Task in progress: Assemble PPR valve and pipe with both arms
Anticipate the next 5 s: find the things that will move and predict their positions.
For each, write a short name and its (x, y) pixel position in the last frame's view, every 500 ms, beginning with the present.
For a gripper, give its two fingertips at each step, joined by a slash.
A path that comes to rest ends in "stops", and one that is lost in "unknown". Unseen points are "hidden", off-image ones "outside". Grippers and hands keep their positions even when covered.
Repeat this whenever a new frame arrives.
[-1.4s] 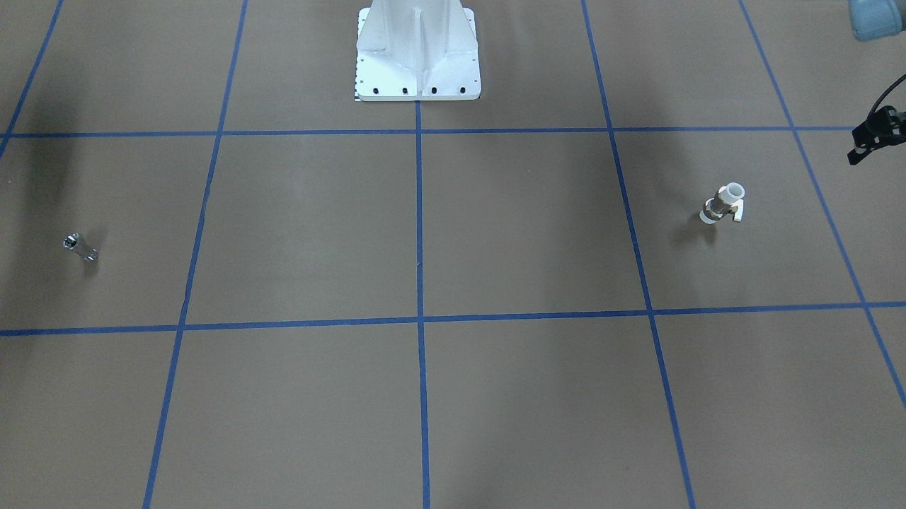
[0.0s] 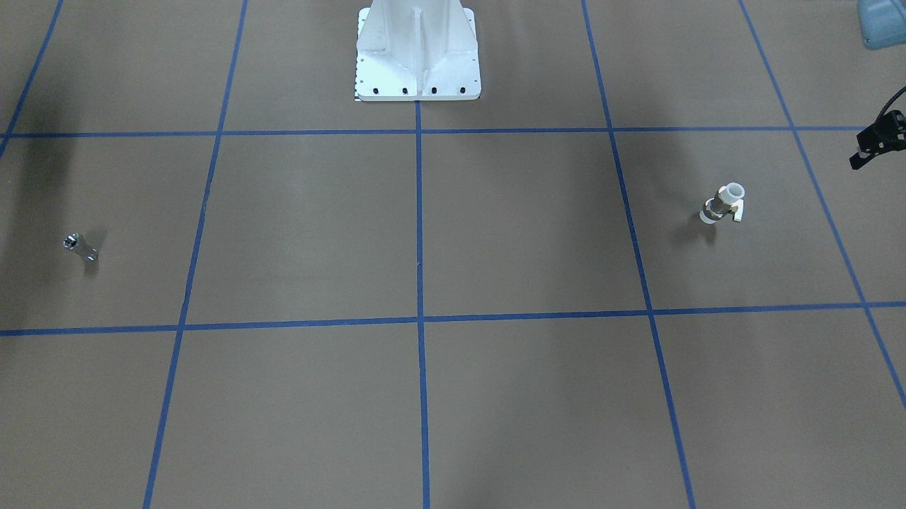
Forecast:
white PPR valve: (723, 204) (723, 204) (723, 204) (723, 204) (723, 204) (723, 204) (723, 204) (723, 204) (723, 204) (712, 204) (698, 204)
robot's left gripper: outside/(854, 165) outside/(852, 167) (900, 174)/(847, 167) (892, 174)/(841, 166) (851, 185)/(802, 179) (790, 195)/(741, 192) (763, 195)/(716, 191) (753, 195)/(711, 192) (751, 196)/(711, 193) (750, 197)/(714, 194) (737, 195)/(719, 194)

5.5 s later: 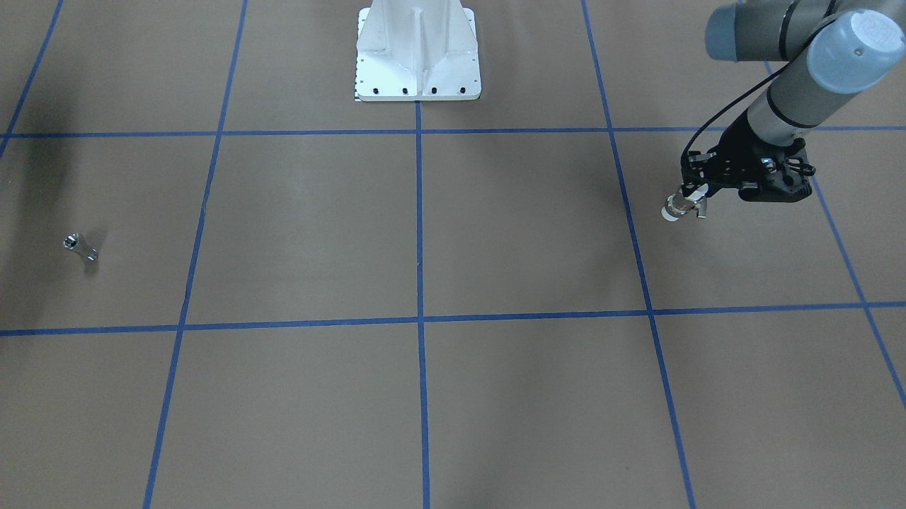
white PPR valve: (685, 204) (583, 216) (521, 241) (464, 268) (426, 285) stops
robot's left gripper: (704, 193)/(685, 192) (603, 203)/(582, 203) (489, 247)/(467, 249) (437, 273)/(416, 275) (432, 276)/(411, 278) (430, 274)/(409, 276) (429, 272)/(408, 274) (433, 273)/(407, 275) (447, 260)/(392, 264) (540, 230)/(484, 228) (629, 211)/(572, 205)
robot's right gripper: outside outside outside outside outside outside outside outside outside (15, 224)/outside (71, 234)/(17, 240)

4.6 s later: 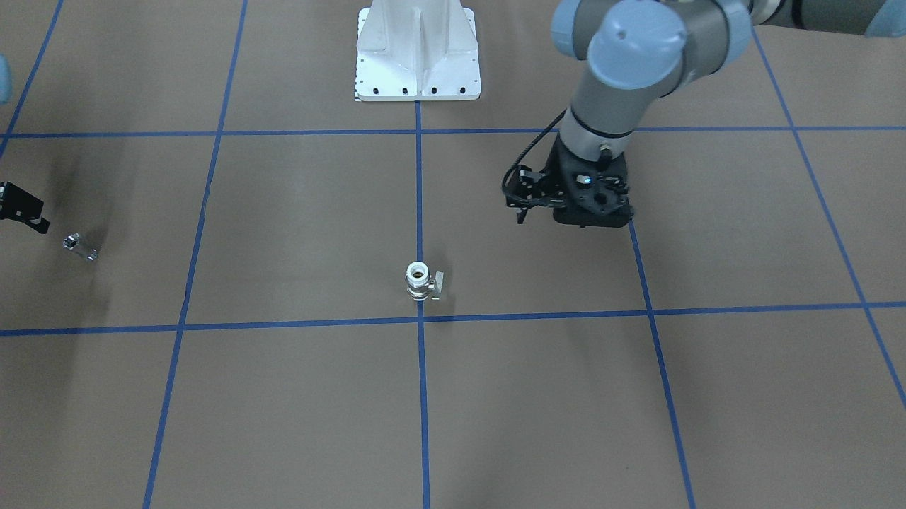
small metal pipe fitting: (81, 247) (81, 247) (81, 247) (81, 247) (81, 247) (92, 249) (146, 256) (201, 263) hidden hidden hidden
robot's left gripper: (578, 223)/(522, 219) (632, 210)/(576, 203) (634, 210)/(577, 204) (633, 211)/(576, 204) (632, 210)/(576, 204) (633, 210)/(576, 203) (640, 209)/(583, 202) (704, 207)/(647, 199) (750, 209)/(692, 198) (758, 210)/(699, 199) (763, 210)/(704, 197)
robot's right gripper: (40, 230)/outside (77, 235)/(24, 242) (90, 247)/(42, 253) (90, 247)/(52, 252) (89, 245)/(54, 250) (82, 248)/(67, 250) (99, 248)/(84, 250) (177, 265)/(160, 265) (298, 268)/(281, 267) (380, 269)/(363, 267) (413, 266)/(396, 264)

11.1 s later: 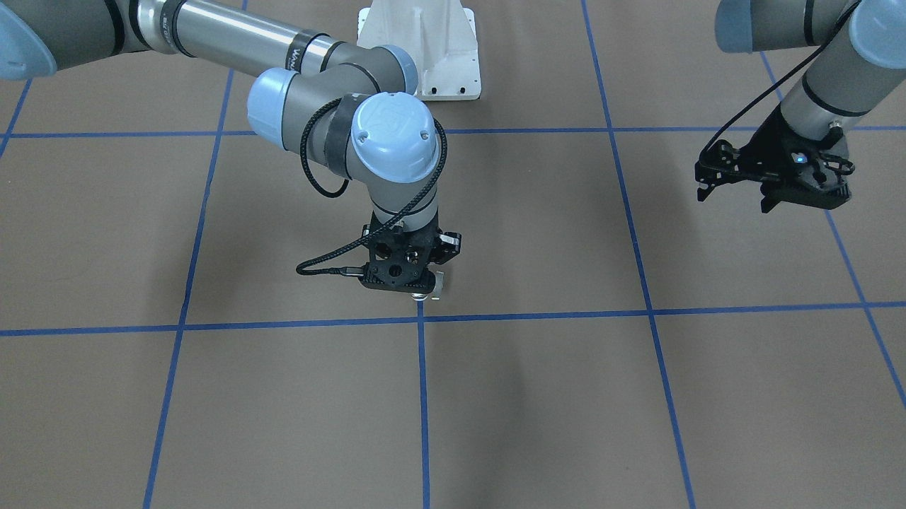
robot's left gripper: (760, 208)/(701, 197) (760, 208)/(701, 197) (759, 208)/(701, 197) (759, 207)/(700, 196) (759, 206)/(700, 195) (759, 205)/(700, 194) (758, 205)/(699, 194) (758, 205)/(699, 194) (763, 203)/(703, 192) (815, 201)/(753, 190) outside/(842, 186)
robot's right gripper: (421, 267)/(405, 265) (420, 268)/(404, 266) (420, 268)/(404, 266) (421, 269)/(405, 267) (425, 269)/(402, 267) (425, 269)/(401, 267) (426, 269)/(401, 267) (436, 268)/(399, 265) (401, 261)/(357, 259) (238, 248)/(177, 249) (45, 233)/outside

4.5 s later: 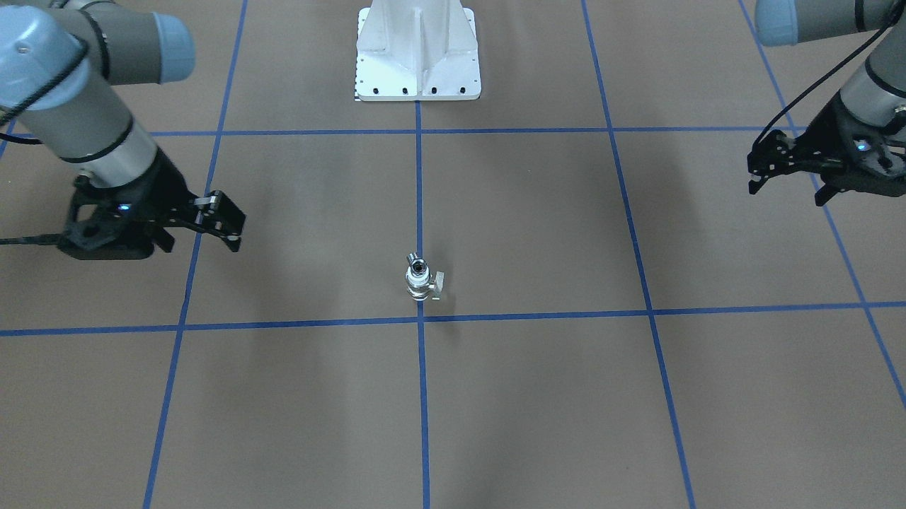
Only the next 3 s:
robot's left gripper: (816, 201)/(754, 190) outside/(843, 186) outside/(899, 181) outside stops
robot's right gripper: (236, 248)/(175, 249) (43, 233)/outside outside outside outside stops

